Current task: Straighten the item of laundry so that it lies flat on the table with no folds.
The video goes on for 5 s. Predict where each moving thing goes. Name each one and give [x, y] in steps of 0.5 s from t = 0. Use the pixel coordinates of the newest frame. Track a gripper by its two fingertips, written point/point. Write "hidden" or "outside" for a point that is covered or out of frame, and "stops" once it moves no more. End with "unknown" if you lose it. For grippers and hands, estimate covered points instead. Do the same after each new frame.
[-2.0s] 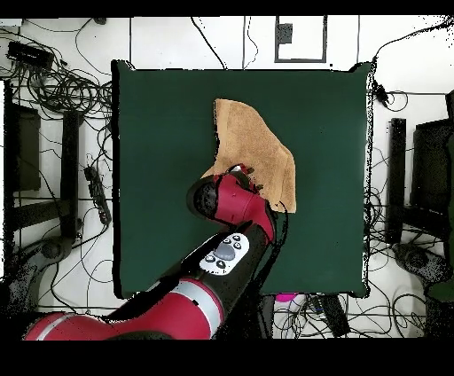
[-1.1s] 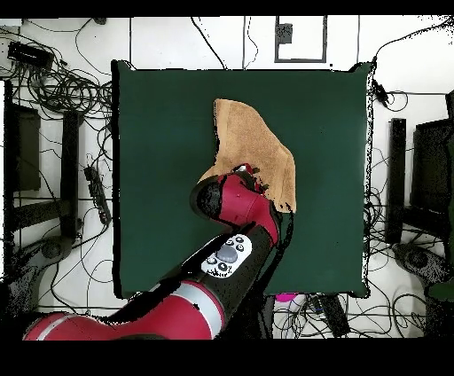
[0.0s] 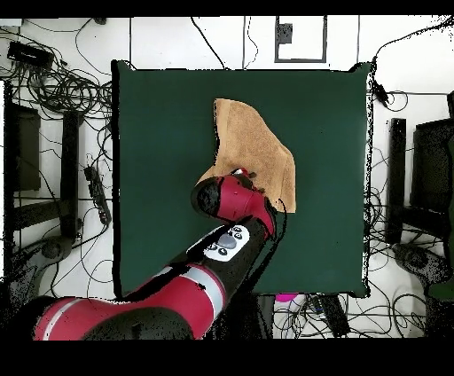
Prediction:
tan towel: [248, 162] [248, 162] [247, 162] [239, 159] [234, 158] [232, 158] [227, 157] [225, 157] [223, 157] [223, 158] [218, 169]
gripper: [257, 176]/[263, 187] [257, 175]/[262, 187] [256, 175]/[261, 187] [244, 172]/[250, 184] [239, 171]/[245, 183] [238, 171]/[244, 182] [233, 170]/[239, 182] [229, 171]/[236, 182] [229, 171]/[235, 182] [228, 172]/[234, 183] [220, 186]/[226, 197]

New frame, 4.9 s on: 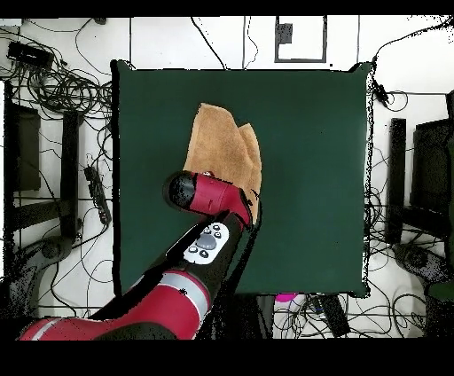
tan towel: [219, 167] [212, 181] [212, 184] [211, 186] [215, 196] [218, 202] stops
gripper: [222, 184]/[228, 196] [213, 196]/[219, 208] [213, 201]/[219, 212] [213, 204]/[219, 215] [217, 213]/[222, 225] [220, 225]/[226, 236] [227, 217]/[232, 229] [232, 190]/[238, 203] [233, 165]/[239, 178] [235, 159]/[241, 172] [235, 170]/[241, 182]

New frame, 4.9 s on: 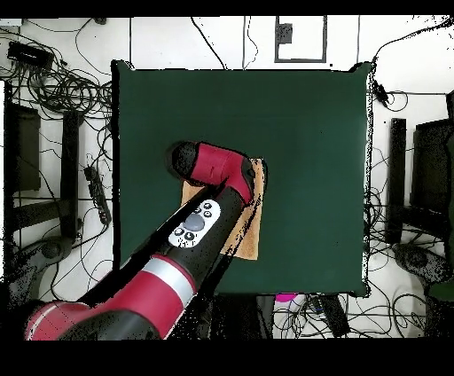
tan towel: [219, 203] [219, 203] [219, 202] [222, 200] [230, 195] [240, 190] [248, 188] [253, 187] stops
gripper: [235, 167]/[241, 179] [236, 172]/[242, 183] [239, 171]/[245, 182] [247, 167]/[252, 178] [263, 161]/[269, 173] [275, 160]/[280, 172] [286, 162]/[292, 173] [303, 170]/[309, 182] [323, 194]/[328, 206] [311, 201]/[316, 213] [288, 179]/[294, 192]

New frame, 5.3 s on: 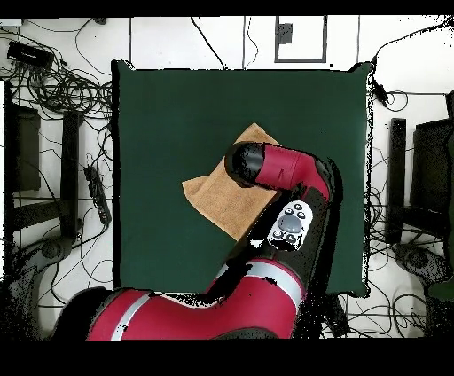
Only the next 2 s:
gripper: [275, 167]/[281, 179] [259, 166]/[265, 178] [247, 174]/[254, 185] stops

